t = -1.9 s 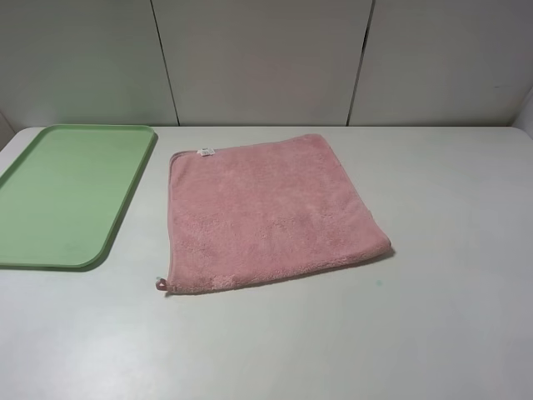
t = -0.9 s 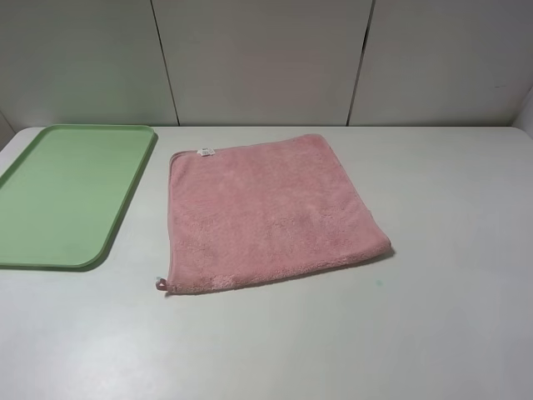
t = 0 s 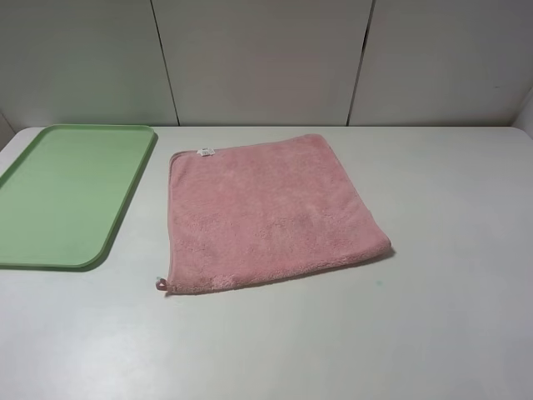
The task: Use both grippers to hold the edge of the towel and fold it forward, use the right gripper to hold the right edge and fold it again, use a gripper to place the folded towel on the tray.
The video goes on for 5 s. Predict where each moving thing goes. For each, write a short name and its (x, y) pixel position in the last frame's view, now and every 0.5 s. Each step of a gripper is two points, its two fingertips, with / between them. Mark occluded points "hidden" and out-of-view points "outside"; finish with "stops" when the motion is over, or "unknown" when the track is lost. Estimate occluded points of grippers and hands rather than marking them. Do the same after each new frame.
left gripper: outside outside outside (39, 215)/(2, 147) (79, 263)/(63, 185) (99, 282)/(92, 211) (102, 296)/(109, 229) (108, 303)/(123, 241) (119, 303)/(134, 244) (129, 303)/(145, 247) (149, 309)/(162, 254)
right gripper: outside outside outside (473, 142)/(517, 101) (392, 196)/(422, 131) (377, 232)/(387, 168) (378, 252)/(376, 194) (378, 267)/(369, 214) (378, 278)/(365, 226) (378, 290)/(361, 239) (377, 291)/(360, 240)

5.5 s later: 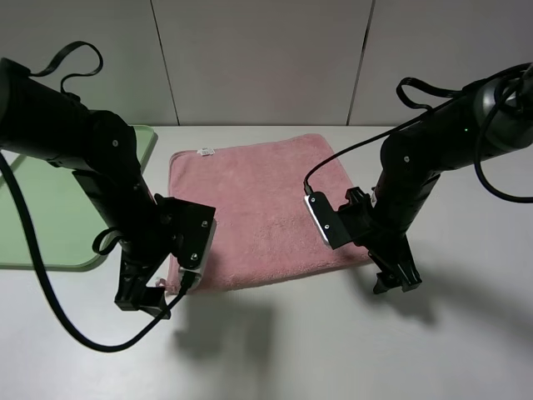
pink towel: (271, 212) (271, 212) (269, 215) (266, 218) (264, 221) (262, 224) (251, 236) (243, 241) (245, 246) (248, 251) (250, 251)
left gripper: (168, 316)/(179, 262) (175, 325)/(187, 271) (180, 312)/(188, 279) (185, 293)/(186, 287) (181, 296)/(183, 289) (178, 298)/(180, 291) (155, 299)/(158, 292) (133, 304)/(137, 296) (127, 314)/(131, 306) (121, 315)/(124, 306) (121, 295)/(124, 286)
right gripper: (375, 292)/(359, 241) (373, 292)/(358, 242) (368, 285)/(358, 253) (362, 276)/(359, 267) (359, 271)/(356, 262) (355, 266)/(353, 258) (337, 266)/(335, 258) (343, 273)/(341, 264) (353, 269)/(352, 260) (368, 270)/(368, 260) (368, 257)/(368, 248)

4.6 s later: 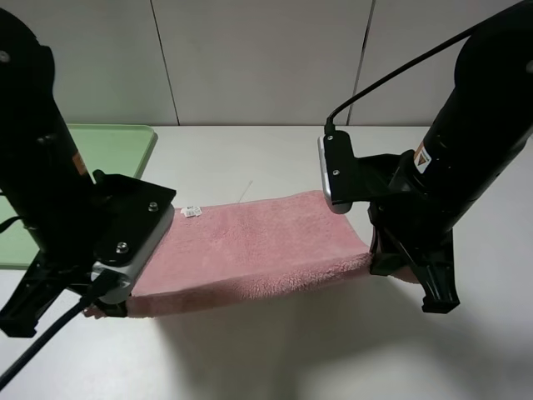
pink towel: (249, 252) (250, 251) (252, 249) (252, 247) (252, 245) (252, 241) (252, 238) stops
left gripper: (118, 314)/(122, 305) (122, 288)/(124, 279) (125, 261)/(127, 254) (130, 240)/(131, 233) (136, 226)/(137, 220) (143, 219)/(143, 212) (150, 212)/(150, 205) (155, 214)/(151, 196) (161, 229)/(149, 179) (158, 227)/(142, 171) (137, 193)/(101, 132)
right gripper: (373, 272)/(372, 262) (367, 252)/(366, 243) (360, 232)/(360, 223) (351, 218)/(351, 210) (343, 210)/(343, 203) (337, 205)/(338, 198) (331, 200)/(332, 193) (326, 197)/(328, 181) (322, 202)/(329, 158) (321, 194)/(331, 144) (330, 194)/(350, 138)

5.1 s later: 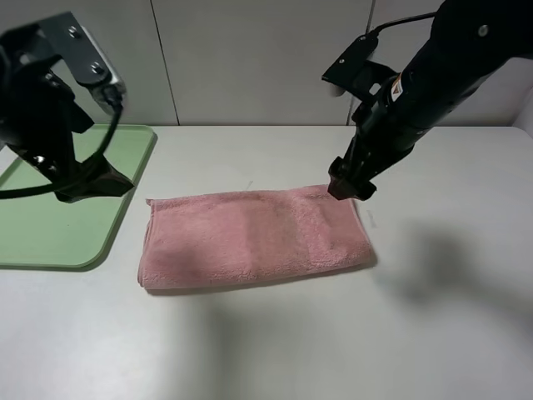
right gripper: (331, 194)/(354, 138) (347, 223)/(386, 174) (350, 238)/(399, 195) (350, 240)/(401, 199) (348, 241)/(401, 202) (343, 238)/(400, 205) (330, 219)/(391, 196) (315, 195)/(378, 181) (316, 199)/(377, 188) (326, 217)/(382, 207) (328, 228)/(381, 218)

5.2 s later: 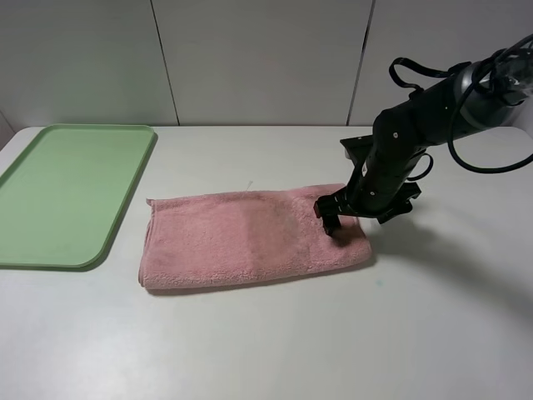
pink towel: (254, 237) (264, 236) (273, 236) (299, 229) (343, 219) (386, 212) (403, 216) (383, 223) (369, 227) (362, 229) (361, 229)
right gripper: (329, 234)/(381, 223) (339, 230)/(371, 224) (349, 227)/(361, 225) (372, 205)/(378, 204) (413, 181)/(419, 179) (451, 169)/(458, 166) (458, 171)/(465, 168) (414, 182)/(421, 179) (380, 191)/(387, 188) (342, 195)/(378, 190) (321, 196)/(386, 187)

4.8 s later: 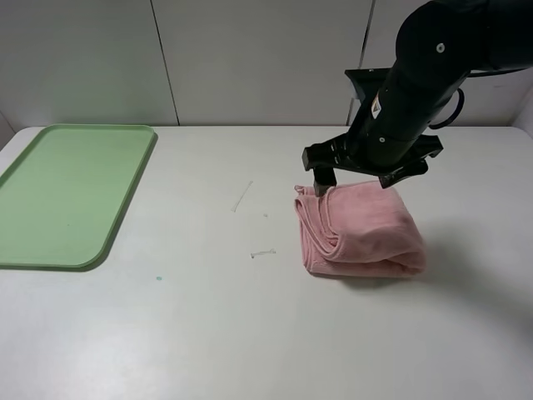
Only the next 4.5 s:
right gripper: (320, 196)/(384, 188) (324, 197)/(391, 186) (383, 221)/(440, 194) (442, 245)/(490, 203) outside outside outside outside outside outside

